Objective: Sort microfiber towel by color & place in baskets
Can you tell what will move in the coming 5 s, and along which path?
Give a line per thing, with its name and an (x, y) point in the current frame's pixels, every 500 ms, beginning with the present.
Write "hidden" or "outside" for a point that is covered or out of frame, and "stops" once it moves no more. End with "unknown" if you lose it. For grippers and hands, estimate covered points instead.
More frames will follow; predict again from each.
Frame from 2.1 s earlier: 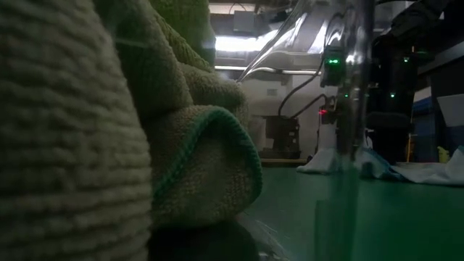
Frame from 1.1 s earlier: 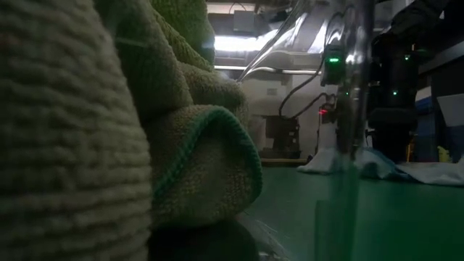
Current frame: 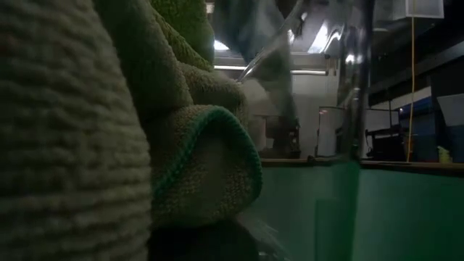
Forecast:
light blue microfiber towel: (255, 42) (219, 42) hidden hidden hidden hidden hidden hidden hidden hidden hidden

